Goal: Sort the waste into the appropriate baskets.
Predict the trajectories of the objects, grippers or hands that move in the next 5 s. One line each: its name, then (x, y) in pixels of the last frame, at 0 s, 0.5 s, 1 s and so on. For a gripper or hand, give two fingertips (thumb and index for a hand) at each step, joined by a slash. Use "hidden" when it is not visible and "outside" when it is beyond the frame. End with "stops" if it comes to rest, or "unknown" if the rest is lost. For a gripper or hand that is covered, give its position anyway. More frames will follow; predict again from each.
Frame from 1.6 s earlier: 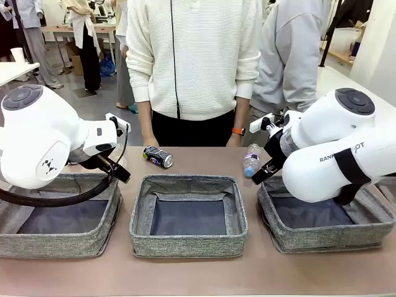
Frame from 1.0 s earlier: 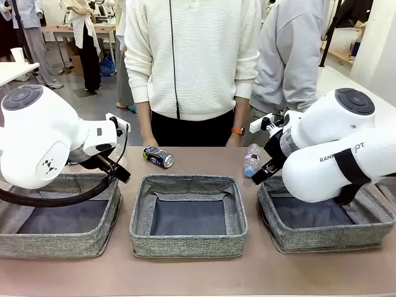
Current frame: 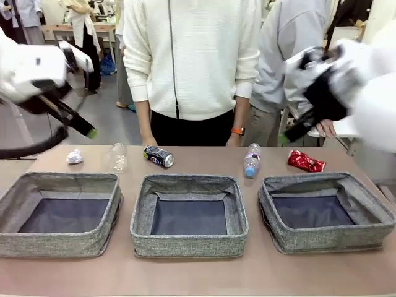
hand of person in white sweater on the left: (157, 149)/(152, 156) (157, 149)/(151, 156) (157, 149)/(151, 156) (157, 149)/(151, 156) (160, 143)/(156, 148) (143, 135)/(132, 142) (119, 128)/(101, 137) (109, 126)/(87, 135) (110, 126)/(90, 136) (113, 126)/(93, 136) (114, 126)/(94, 136)
robot's left gripper: (90, 134)/(68, 117) (65, 127)/(42, 108) (28, 138)/(24, 142) outside outside outside outside (5, 124)/outside (64, 134)/(40, 132) (66, 138)/(44, 138) (83, 156)/(63, 157)
robot's right gripper: (305, 121)/(284, 138) (319, 128)/(298, 144) (355, 142)/(356, 138) outside outside stops

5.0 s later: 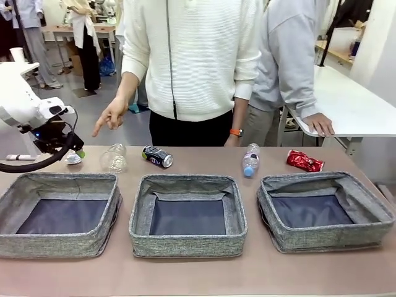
hand of person in grey sweatshirt: (311, 131)/(322, 135) (312, 131)/(322, 135) (312, 131)/(323, 135) (305, 130)/(318, 133) (298, 130)/(312, 131) stops
robot's left gripper: (83, 156)/(63, 157) (88, 155)/(69, 157) (89, 157)/(69, 158) (84, 164)/(68, 165) (80, 167)/(71, 167) (74, 168)/(73, 168) (73, 168)/(73, 168) (80, 167)/(65, 168) (77, 160)/(56, 160) (77, 156)/(55, 155) (78, 140)/(59, 140)

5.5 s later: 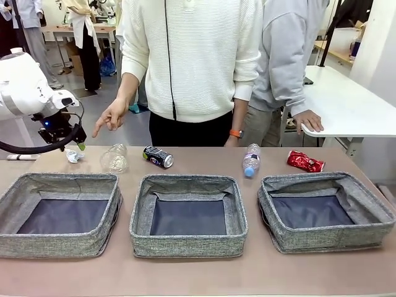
crumpled white paper: (75, 156) (76, 156) (76, 156) (77, 157) (70, 149) (44, 118) (51, 122) (58, 127) (64, 132) (129, 97) (183, 73)
hand of person in white sweater on the left: (114, 127)/(93, 137) (115, 128)/(95, 137) (116, 129)/(96, 138) (116, 129)/(97, 138) (115, 129)/(100, 137) (115, 132)/(118, 137) (140, 149)/(135, 155) (139, 148)/(134, 154) (138, 148)/(132, 154) (151, 148)/(145, 155) (161, 148)/(156, 155)
hand of person in white sweater on the right: (223, 152)/(228, 159) (224, 152)/(228, 159) (225, 153)/(229, 159) (225, 153)/(230, 160) (224, 153)/(229, 159) (219, 151)/(223, 158) (210, 149)/(215, 156) (211, 149)/(215, 156) (212, 149)/(216, 156) (220, 151)/(224, 158) (227, 152)/(231, 158)
robot's left gripper: (82, 148)/(65, 148) (85, 155)/(67, 156) (76, 159)/(73, 159) (75, 157)/(73, 157) (74, 156)/(72, 156) (42, 114)/(39, 114) (53, 128)/(50, 129) (57, 140)/(54, 141) (62, 136)/(59, 137) (131, 85)/(126, 86) (189, 73)/(184, 74)

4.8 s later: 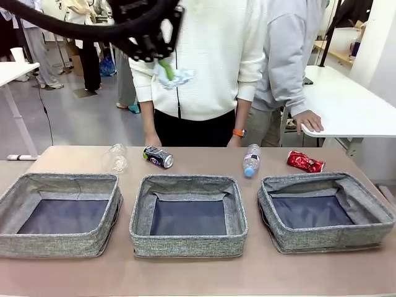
crumpled white paper: (173, 76) (199, 69) (200, 72) (187, 61) (166, 44) (163, 41) (163, 41) (163, 41) (161, 43) (151, 56) (141, 68)
hand of person in white sweater on the left: (161, 148)/(155, 155) (161, 148)/(156, 155) (162, 148)/(157, 155) (161, 148)/(156, 155) (160, 148)/(154, 155) (159, 148)/(154, 155) (159, 148)/(153, 155) (161, 144)/(156, 151) (162, 128)/(161, 133) (141, 133)/(129, 140) (120, 139)/(98, 147)
robot's left gripper: (171, 77)/(166, 78) (196, 70)/(191, 71) (196, 72)/(191, 73) (177, 64)/(172, 65) (159, 43)/(153, 43) stops

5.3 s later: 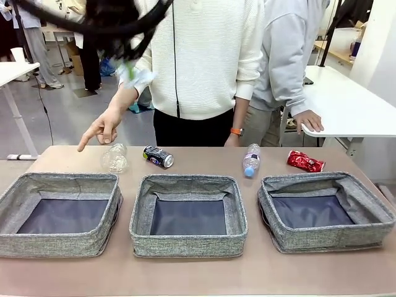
crumpled white paper: (135, 75) (91, 134) (57, 181) (60, 198) (60, 217) (66, 217) stops
hand of person in white sweater on the left: (108, 142)/(79, 151) (108, 142)/(81, 152) (109, 143)/(82, 153) (110, 144)/(82, 154) (111, 144)/(84, 154) (118, 134)/(98, 142) (144, 144)/(136, 151) (145, 147)/(140, 154) (148, 147)/(142, 154) (152, 148)/(146, 154) (156, 148)/(150, 155)
hand of person in white sweater on the right: (223, 151)/(228, 158) (223, 151)/(227, 158) (223, 151)/(227, 158) (222, 151)/(226, 158) (222, 151)/(226, 158) (220, 150)/(224, 157) (211, 149)/(215, 156) (208, 148)/(212, 155) (209, 148)/(214, 154) (212, 147)/(217, 153) (215, 147)/(220, 152)
robot's left gripper: (132, 77)/(127, 76) (54, 177)/(50, 177) (54, 182)/(50, 182) (61, 183)/(49, 184) (70, 182)/(45, 184) (81, 179)/(46, 184) (72, 113)/(58, 144) (10, 122)/(10, 160) (15, 119)/(15, 157) stops

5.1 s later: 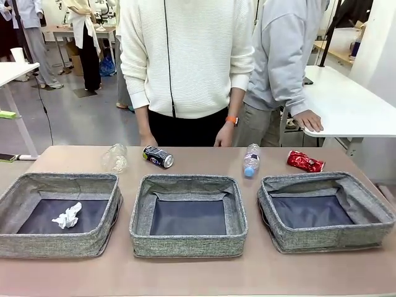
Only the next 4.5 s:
hand of person in white sweater on the right: (215, 147)/(221, 152) (220, 134)/(232, 142) (225, 122)/(243, 132) (226, 117)/(247, 128) (226, 117)/(246, 128) (225, 117)/(246, 128) stops
robot's right gripper: outside outside outside outside (329, 154)/(315, 146) (297, 161)/(278, 163) (287, 156)/(262, 151) (274, 156)/(249, 154) (271, 156)/(247, 153) (270, 158)/(247, 154)

